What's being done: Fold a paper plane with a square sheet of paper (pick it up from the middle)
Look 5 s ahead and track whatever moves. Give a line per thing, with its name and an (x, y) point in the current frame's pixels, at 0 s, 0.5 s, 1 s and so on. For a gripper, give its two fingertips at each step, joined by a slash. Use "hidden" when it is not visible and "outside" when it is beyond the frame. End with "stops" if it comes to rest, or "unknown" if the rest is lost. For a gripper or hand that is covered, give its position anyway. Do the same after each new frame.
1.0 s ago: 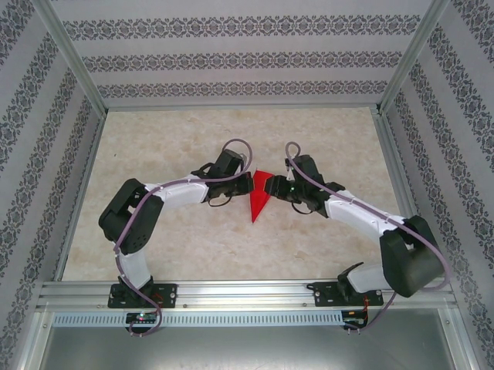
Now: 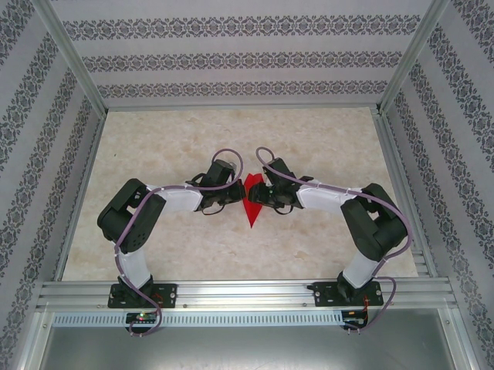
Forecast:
red folded paper plane: (254, 196) (254, 196) (253, 197) (253, 197) (254, 198) (259, 197) (259, 198) (261, 191) (268, 174) stops
robot's left gripper: (243, 193)/(243, 193) (242, 194)/(242, 194) (242, 194)/(242, 194) (242, 194)/(242, 194) (232, 190)/(239, 188) (203, 189)/(221, 182) (193, 194)/(216, 185) (186, 194)/(210, 185) (183, 194)/(208, 185) (182, 195)/(207, 187) (152, 174)/(179, 163)
robot's right gripper: (250, 198)/(261, 201) (246, 203)/(258, 206) (246, 205)/(257, 208) (252, 206)/(258, 207) (254, 206)/(256, 206) (260, 200)/(264, 200) (259, 204)/(264, 204) (263, 195)/(264, 195) (269, 182)/(272, 182) (267, 182)/(272, 181) (282, 135)/(310, 141)

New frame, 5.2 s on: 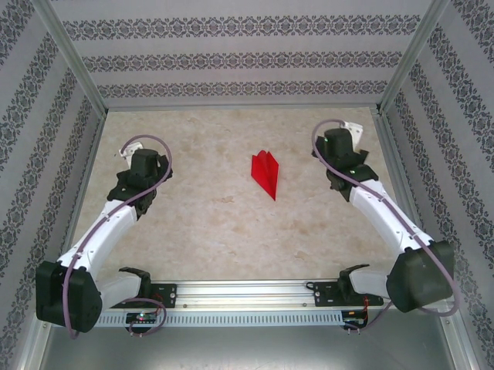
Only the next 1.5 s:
robot's left gripper: (132, 174)/(160, 163) (123, 185)/(150, 178) (139, 173)/(165, 170) (147, 170)/(173, 171)
robot's right gripper: (324, 142)/(352, 151) (349, 166)/(376, 176) (336, 161)/(362, 167) (331, 159)/(357, 163)

